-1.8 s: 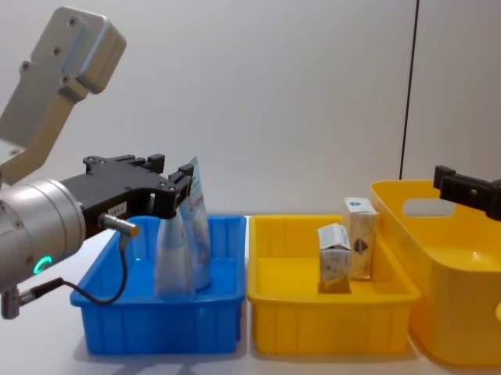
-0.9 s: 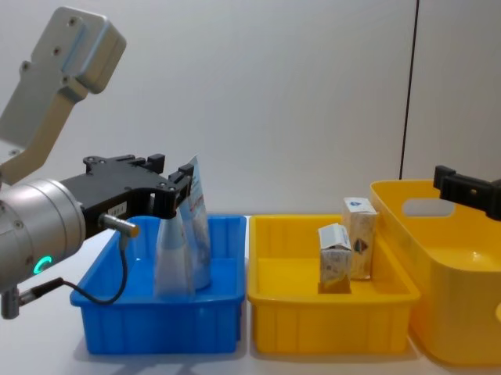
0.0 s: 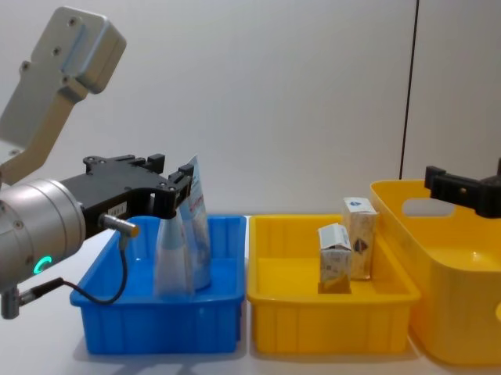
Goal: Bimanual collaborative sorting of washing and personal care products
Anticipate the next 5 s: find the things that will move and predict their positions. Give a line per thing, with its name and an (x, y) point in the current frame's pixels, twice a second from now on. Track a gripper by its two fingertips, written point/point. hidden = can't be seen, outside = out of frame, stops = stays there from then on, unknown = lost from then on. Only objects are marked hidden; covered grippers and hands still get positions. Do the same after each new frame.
right gripper: (428, 177)/(499, 168) (404, 193)/(477, 184) (364, 195)/(436, 185) (324, 197)/(395, 186) (308, 209)/(376, 197) (300, 231)/(367, 215) (294, 245)/(359, 228) (296, 250)/(355, 234) (300, 254)/(353, 238) (307, 254)/(346, 241) (312, 252)/(338, 242)

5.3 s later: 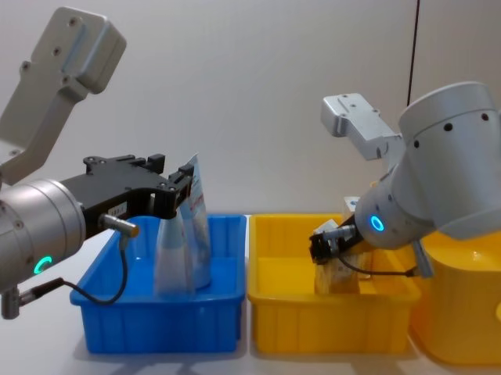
white and yellow carton: (336, 262) (325, 243) (320, 197) (357, 124) (422, 103) (453, 128) (484, 152) hidden hidden hidden hidden
left gripper: (160, 162)/(189, 172) (160, 162)/(189, 172) (160, 162)/(189, 172) (160, 162)/(189, 172) (160, 162)/(189, 172) (160, 162)/(189, 172) (160, 162)/(189, 172) (160, 166)/(190, 176) (162, 173)/(191, 183) (161, 181)/(191, 191) (150, 190)/(187, 202)
right gripper: (312, 252)/(338, 242) (305, 226)/(331, 217) (305, 176)/(331, 168) (345, 105)/(371, 99) (411, 85)/(434, 82) (443, 110)/(462, 106) (475, 135)/(490, 130) (484, 146)/(499, 140) (476, 149)/(499, 140) (470, 152)/(499, 141) (470, 152)/(499, 141)

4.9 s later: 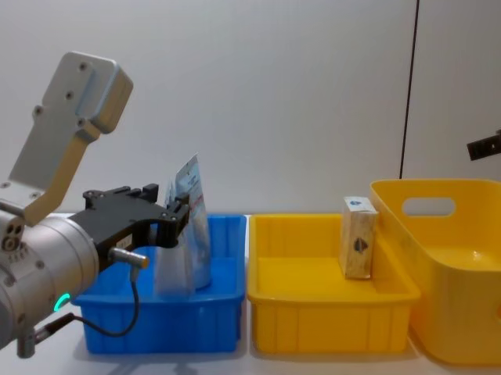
left gripper: (153, 191)/(185, 201) (135, 190)/(196, 209) (135, 190)/(206, 214) (154, 199)/(222, 227) (152, 205)/(218, 235) (143, 209)/(208, 240) (138, 212)/(202, 244) (150, 212)/(205, 238) (163, 216)/(197, 232) (170, 219)/(191, 229) (171, 219)/(191, 228)

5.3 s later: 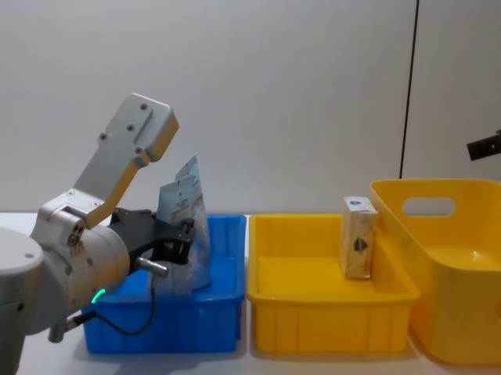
light blue and white tube: (171, 253) (171, 251) (182, 208) (188, 171) (211, 84) (261, 16) (278, 10) (296, 5) (306, 2) (304, 4) (303, 6)
left gripper: (171, 219)/(190, 228) (173, 217)/(191, 227) (187, 173)/(205, 181) (192, 137)/(209, 144) (216, 52)/(233, 57) (265, 0)/(282, 0) outside outside outside outside outside
right gripper: (470, 152)/(499, 141) (470, 152)/(499, 141) (470, 152)/(499, 141) (470, 152)/(499, 141) (456, 148)/(499, 137) (417, 139)/(472, 123) (388, 125)/(442, 103) (359, 111)/(412, 83) (333, 96)/(385, 64) (312, 79)/(364, 48) (290, 62)/(343, 33)

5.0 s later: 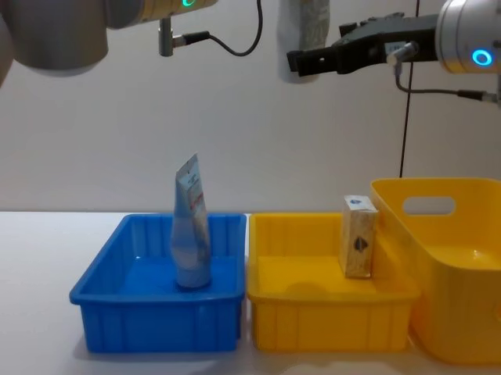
light blue and white tube: (303, 6) (300, 7) (298, 8) (297, 9) (297, 10) (297, 11) (310, 9) (353, 6) (420, 11) (461, 44) (474, 93)
right gripper: (290, 62)/(343, 33) (278, 58)/(329, 31) (274, 54)/(319, 32) (276, 52)/(312, 34) (278, 49)/(306, 35) (279, 49)/(306, 35) (295, 45)/(321, 32) (341, 40)/(365, 28) (410, 46)/(433, 34) (456, 78)/(476, 65) (473, 124)/(488, 108)

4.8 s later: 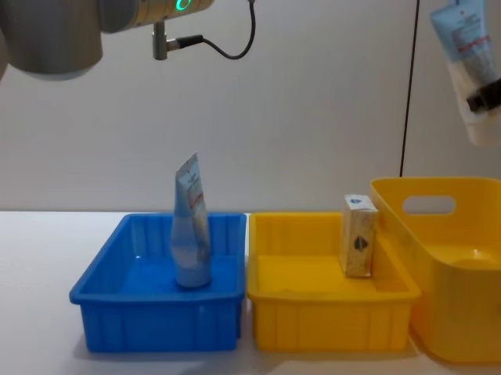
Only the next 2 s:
light blue and white tube: (472, 72) (474, 125) (467, 178) (460, 212) (454, 246)
right gripper: (470, 104)/(487, 89) (475, 154)/(488, 137) (469, 204)/(481, 184) (459, 216)/(487, 200) (450, 228)/(493, 216)

